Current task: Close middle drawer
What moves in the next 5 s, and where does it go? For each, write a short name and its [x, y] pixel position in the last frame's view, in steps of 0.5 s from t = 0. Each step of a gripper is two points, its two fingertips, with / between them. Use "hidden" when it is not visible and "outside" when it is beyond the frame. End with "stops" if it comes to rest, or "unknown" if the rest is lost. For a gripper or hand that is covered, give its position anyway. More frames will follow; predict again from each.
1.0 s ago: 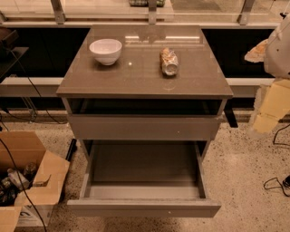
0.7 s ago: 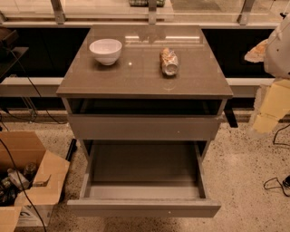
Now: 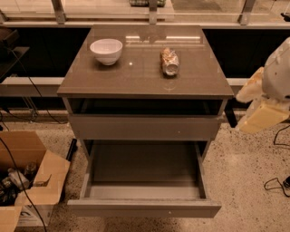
gray drawer: [144, 181] [144, 181] [144, 181] [144, 181] [144, 181] [144, 181] [144, 181] [144, 181] [144, 181] [144, 180] [144, 174]
robot gripper: [237, 98]/[237, 129] [234, 116]/[234, 135] [232, 134]/[231, 140] [218, 157]/[217, 162] [207, 181]/[206, 186] [200, 197]/[199, 202] [195, 203]/[194, 208] [190, 210]/[189, 214] [183, 215]/[183, 220] [177, 214]/[176, 218] [171, 211]/[171, 215]

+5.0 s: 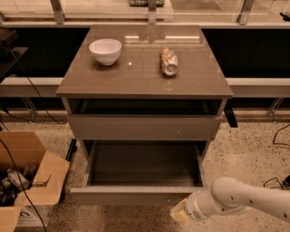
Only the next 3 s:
gray drawer: [144, 174] [144, 174] [145, 173] [145, 167] [145, 162] [144, 158] [144, 157]
robot gripper: [171, 211]/[171, 215] [170, 208]/[170, 212] [167, 199]/[167, 203] [166, 193]/[166, 197] [164, 182]/[163, 185] [162, 171]/[162, 174] [161, 166]/[160, 170]

